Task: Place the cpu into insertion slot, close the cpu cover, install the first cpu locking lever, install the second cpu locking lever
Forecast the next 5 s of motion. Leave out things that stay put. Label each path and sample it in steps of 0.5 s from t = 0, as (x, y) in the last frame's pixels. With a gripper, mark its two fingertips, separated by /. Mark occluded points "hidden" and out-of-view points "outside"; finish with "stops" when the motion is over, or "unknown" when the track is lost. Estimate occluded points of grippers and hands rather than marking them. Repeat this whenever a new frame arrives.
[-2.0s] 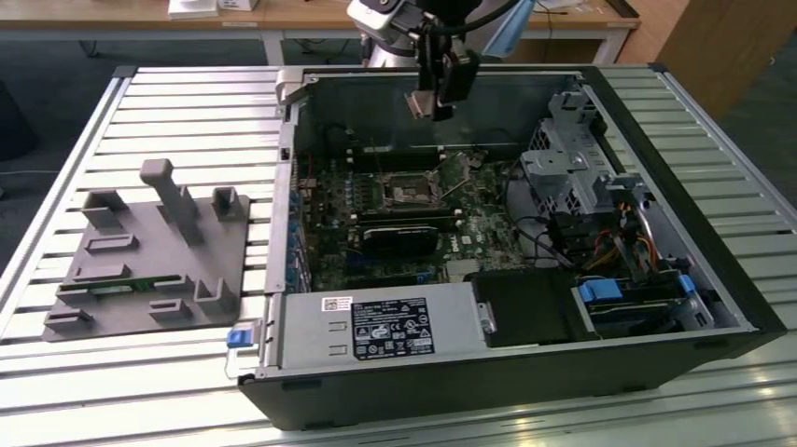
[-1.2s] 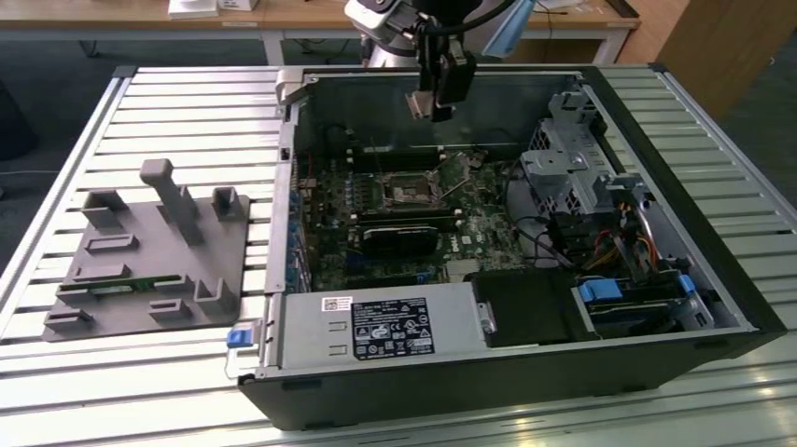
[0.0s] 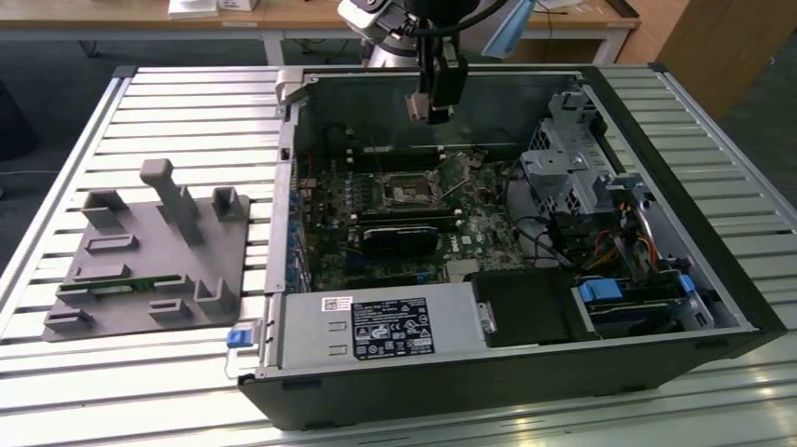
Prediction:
silver cpu chip: (426, 107) (425, 109) (424, 111) (423, 113) (423, 118) (422, 122) (422, 126) (421, 130) (421, 134) (420, 138) (419, 143)
gripper: (435, 133)/(427, 107) (434, 133)/(426, 108) (432, 135)/(425, 110) (431, 138)/(424, 114) (431, 143)/(424, 118) (429, 146)/(423, 122) (428, 150)/(422, 126) (427, 153)/(421, 129) (428, 157)/(421, 134) (427, 161)/(421, 138) (426, 165)/(420, 142)

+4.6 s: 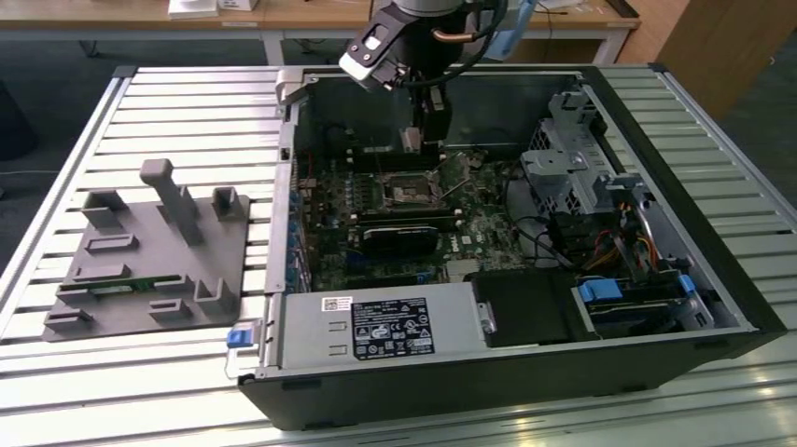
silver cpu chip: (420, 139) (419, 144) (418, 148) (418, 151) (417, 153) (416, 156) (416, 160) (415, 163) (414, 166) (414, 169) (413, 172)
gripper: (427, 162)/(420, 139) (425, 166)/(420, 143) (425, 169)/(419, 147) (424, 172)/(418, 149) (423, 175)/(418, 152) (422, 177)/(417, 154) (421, 181)/(416, 158) (421, 184)/(415, 162) (420, 187)/(415, 164) (419, 189)/(414, 167) (419, 193)/(414, 172)

